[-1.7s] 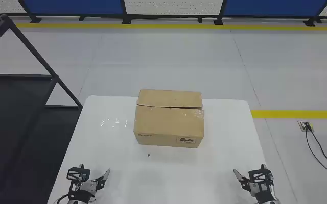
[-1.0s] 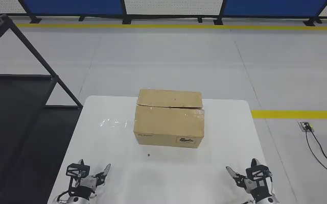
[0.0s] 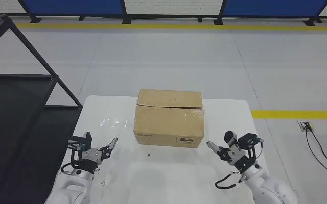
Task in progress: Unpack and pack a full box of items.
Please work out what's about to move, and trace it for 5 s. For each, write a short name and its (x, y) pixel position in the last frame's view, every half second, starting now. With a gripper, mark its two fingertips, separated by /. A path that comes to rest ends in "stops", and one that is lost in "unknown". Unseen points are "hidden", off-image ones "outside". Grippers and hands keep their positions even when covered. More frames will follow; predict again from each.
brown cardboard box: (169, 119) (168, 119) (168, 119) (167, 119) (167, 119) (167, 119) (167, 119) (168, 122) (168, 126) (167, 135) (167, 139)
robot's left gripper: (86, 134)/(118, 139) (93, 129)/(123, 137) (90, 134)/(120, 140) (92, 134)/(122, 140) (92, 135)/(122, 141) (93, 134)/(124, 141) (91, 136)/(122, 141) (93, 135)/(124, 140) (90, 131)/(121, 136) (82, 129)/(114, 132) (81, 130)/(113, 132)
robot's right gripper: (207, 144)/(229, 133) (203, 129)/(211, 122) (199, 125)/(203, 117) (198, 132)/(202, 121) (200, 123)/(203, 119) (200, 120)/(201, 118) (200, 121)/(195, 119) (193, 123)/(193, 123) (194, 129)/(194, 129) (193, 140)/(193, 140) (195, 149)/(195, 149)

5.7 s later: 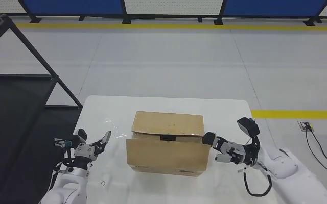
robot's left gripper: (80, 131)/(112, 132) (94, 133)/(124, 142) (111, 149)/(131, 176) (111, 152)/(132, 177) (110, 151)/(132, 176) (110, 151)/(132, 176) (110, 151)/(132, 176) (110, 151)/(132, 176) (110, 151)/(132, 176) (110, 151)/(132, 176) (106, 148)/(129, 171)
robot's right gripper: (217, 159)/(203, 137) (214, 197)/(196, 162) (214, 201)/(200, 174) (220, 174)/(203, 158) (209, 142)/(199, 149) (208, 121)/(199, 131) (213, 106)/(202, 116) (204, 96)/(194, 109) (196, 90)/(194, 104) (193, 89)/(193, 104) (192, 90)/(182, 102)

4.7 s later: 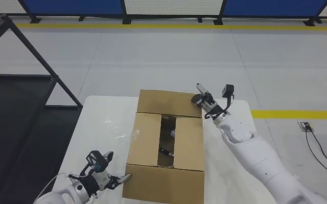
robot's left gripper: (110, 151)/(132, 176) (94, 144)/(119, 162) (78, 143)/(105, 154) (89, 145)/(118, 156) (102, 136)/(130, 144) (100, 132)/(128, 137) (86, 132)/(116, 133) (92, 132)/(121, 137) (101, 133)/(128, 140) (81, 130)/(112, 131) (58, 132)/(92, 127)
robot's right gripper: (199, 84)/(194, 98) (182, 101)/(175, 114) (175, 109)/(174, 122) (162, 117)/(164, 129) (165, 119)/(166, 129) (167, 122)/(168, 131) (166, 121)/(167, 131) stops

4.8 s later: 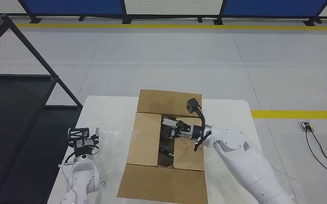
robot's left gripper: (66, 131)/(100, 128) (49, 136)/(85, 129) (42, 146)/(77, 136) (36, 154)/(71, 141) (33, 161)/(67, 146) (33, 159)/(67, 143) (50, 144)/(86, 140) (67, 142)/(103, 147) (88, 144)/(121, 160) (91, 142)/(125, 160) (81, 137)/(115, 146)
robot's right gripper: (164, 120)/(165, 130) (164, 120)/(165, 130) (162, 120)/(164, 130) (160, 119)/(162, 129) (157, 119)/(160, 129) (157, 120)/(160, 131) (152, 125)/(162, 138) (147, 122)/(156, 134) (138, 114)/(144, 126) (124, 114)/(129, 126) (126, 118)/(130, 129)

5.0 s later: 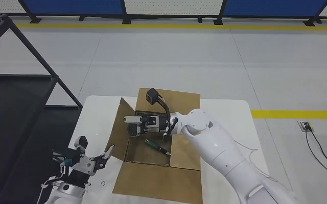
robot's left gripper: (81, 137)/(115, 146) (65, 144)/(99, 147) (68, 147)/(100, 148) (76, 146)/(107, 149) (75, 144)/(106, 147) (50, 127)/(91, 131) (105, 121)/(137, 140) (117, 125)/(146, 144) (160, 138)/(179, 145) (162, 141)/(182, 143) (171, 139)/(188, 139)
robot's right gripper: (126, 118)/(130, 129) (138, 112)/(138, 123) (142, 112)/(141, 123) (145, 113)/(144, 123) (147, 114)/(146, 124) (155, 115)/(153, 125) (185, 117)/(180, 123) (189, 118)/(183, 125) (214, 132)/(202, 130) (219, 139)/(208, 136) (216, 146)/(205, 141)

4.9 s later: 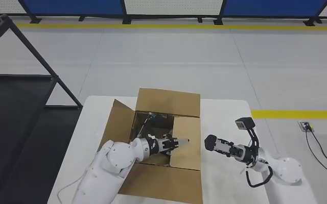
robot's left gripper: (170, 139)/(189, 140) (174, 136)/(189, 137) (189, 133)/(208, 141) (210, 136)/(232, 144) (215, 135)/(237, 143) (178, 109)/(203, 122) (100, 108)/(121, 115) (70, 118)/(79, 120) (58, 131)/(63, 132) (59, 136)/(61, 138) (56, 133)/(56, 135)
robot's right gripper: (216, 145)/(205, 141) (217, 149)/(205, 143) (235, 166)/(211, 151) (256, 180)/(229, 162) (243, 176)/(227, 162) (233, 152)/(226, 149) (228, 148)/(224, 150) (219, 146)/(217, 143) (162, 150)/(180, 138) (152, 146)/(173, 137) (144, 156)/(167, 135)

